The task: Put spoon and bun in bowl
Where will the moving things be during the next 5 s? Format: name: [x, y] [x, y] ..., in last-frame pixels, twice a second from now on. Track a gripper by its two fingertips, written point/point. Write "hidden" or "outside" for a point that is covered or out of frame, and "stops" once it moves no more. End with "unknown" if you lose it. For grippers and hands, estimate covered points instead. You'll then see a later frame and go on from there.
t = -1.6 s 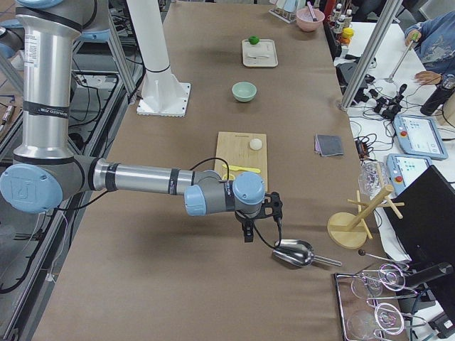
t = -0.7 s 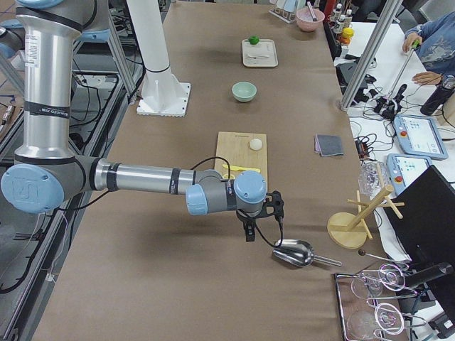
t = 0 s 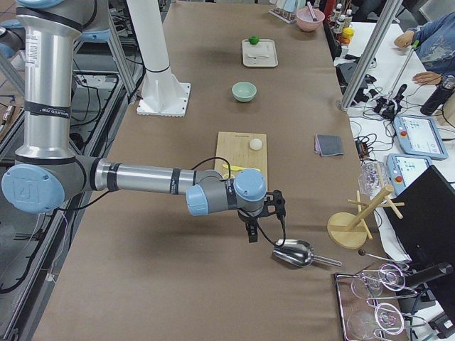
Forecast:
white spoon: [258, 57] [258, 57] [258, 57] [258, 57] [258, 57] [258, 57] [258, 57] [256, 63] [254, 72] [251, 83] [252, 90]
left gripper: [253, 242]/[253, 239] [254, 232]/[254, 229] [254, 222]/[254, 219] [255, 212]/[254, 209] [256, 198]/[255, 196] [257, 184]/[256, 181] [257, 170]/[257, 167] [255, 164]/[255, 161] [252, 159]/[252, 156] [249, 155]/[249, 152] [250, 150]/[251, 147]
right gripper: outside outside outside [260, 17]/[260, 15] [260, 29]/[260, 27] [260, 43]/[260, 40] [260, 56]/[260, 53] [258, 66]/[258, 63] [256, 75]/[257, 72] [253, 84]/[253, 82] [252, 88]/[252, 85]

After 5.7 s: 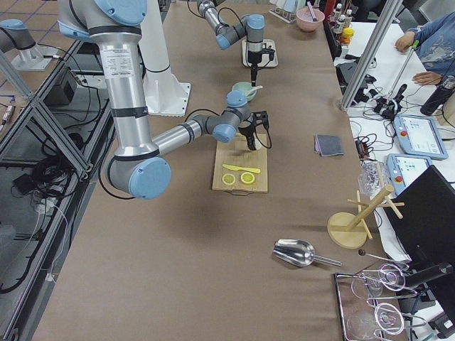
white bun: [256, 144] [257, 141] [258, 137] [250, 118] [243, 99] [239, 90] [240, 92] [240, 93] hidden [240, 93] [240, 93]
left gripper: [252, 150]/[256, 143] [253, 144]/[257, 138] [254, 138]/[259, 134] [247, 117]/[252, 114] [240, 97]/[245, 95] [241, 93]/[245, 91] [250, 106]/[252, 105] [261, 127]/[262, 125] [266, 178]/[267, 175] [262, 219]/[263, 216] [256, 228]/[256, 224]
right gripper: [254, 87]/[254, 84] [257, 70]/[257, 67] [260, 54]/[261, 51] [263, 39]/[264, 37] [266, 25]/[267, 23] [268, 18]/[269, 16] outside outside outside outside outside

